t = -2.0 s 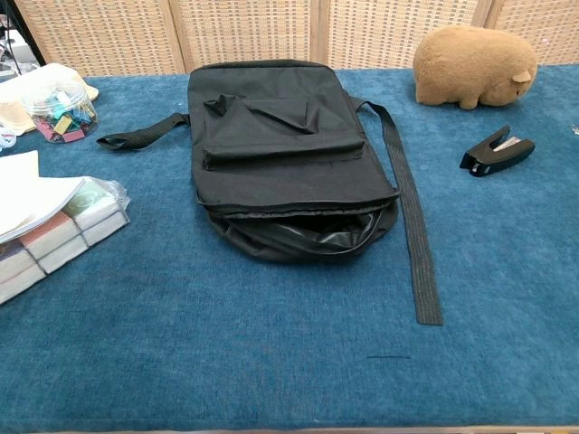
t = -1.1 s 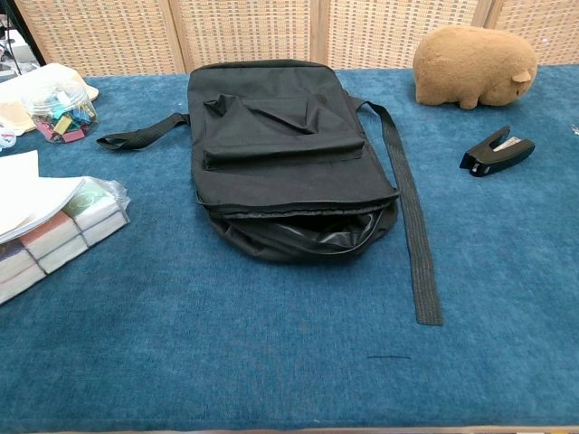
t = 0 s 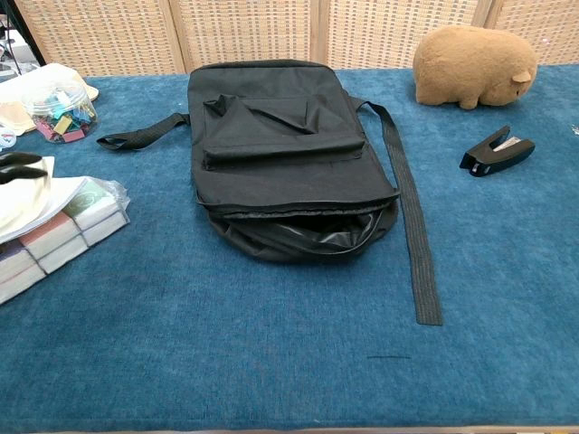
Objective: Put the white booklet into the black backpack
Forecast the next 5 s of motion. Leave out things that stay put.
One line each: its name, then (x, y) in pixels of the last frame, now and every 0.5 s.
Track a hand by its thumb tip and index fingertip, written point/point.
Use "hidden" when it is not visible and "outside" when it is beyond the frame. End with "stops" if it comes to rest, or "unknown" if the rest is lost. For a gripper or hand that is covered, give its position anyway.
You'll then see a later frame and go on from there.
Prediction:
white booklet: (16, 200) (23, 202) (21, 152) (22, 92) (20, 55) (7, 47) (3, 55) (3, 64) (4, 80) (11, 108) (52, 166)
black backpack: (289, 162) (289, 162) (289, 162) (289, 162) (289, 162) (289, 162) (289, 162) (290, 166) (294, 183) (292, 192) (295, 185)
left robot hand: (5, 242)/(47, 174) (9, 237)/(14, 224) outside outside outside outside outside outside outside outside outside
right robot hand: outside outside outside outside (449, 206)/(389, 109) (351, 239)/(302, 150) (329, 223)/(287, 152) (332, 206)/(302, 165) (343, 178)/(323, 155) (351, 130)/(335, 106) (375, 79)/(360, 56)

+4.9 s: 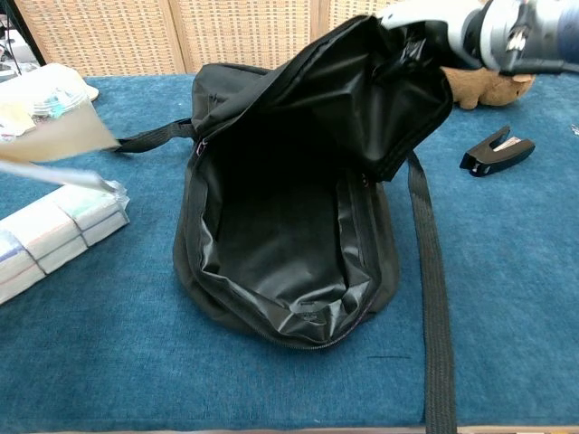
white booklet: (36, 156) (113, 206) (231, 242) (294, 262) (303, 231) (285, 208) (284, 203) (280, 207) (267, 219) (260, 225) hidden
black backpack: (295, 184) (296, 189) (296, 192) (293, 197) (290, 219) (289, 221) (290, 220) (291, 219) (291, 221) (288, 233) (285, 239)
left robot hand: outside (32, 215)/(42, 196) (176, 274)/(203, 267) (253, 288)/(282, 280) (288, 244)/(312, 241) (278, 222)/(299, 220) (277, 220)/(298, 216) (259, 226)/(302, 203) (209, 234)/(277, 155) (97, 199)/(135, 76) outside
right robot hand: (375, 76)/(360, 52) (375, 93)/(359, 69) (368, 99)/(351, 75) (356, 94)/(336, 70) (346, 110)/(324, 86) (346, 118)/(327, 90) (350, 115)/(331, 88) (357, 111)/(338, 85) (370, 115)/(349, 89) (339, 159)/(298, 94) (403, 105)/(356, 33)

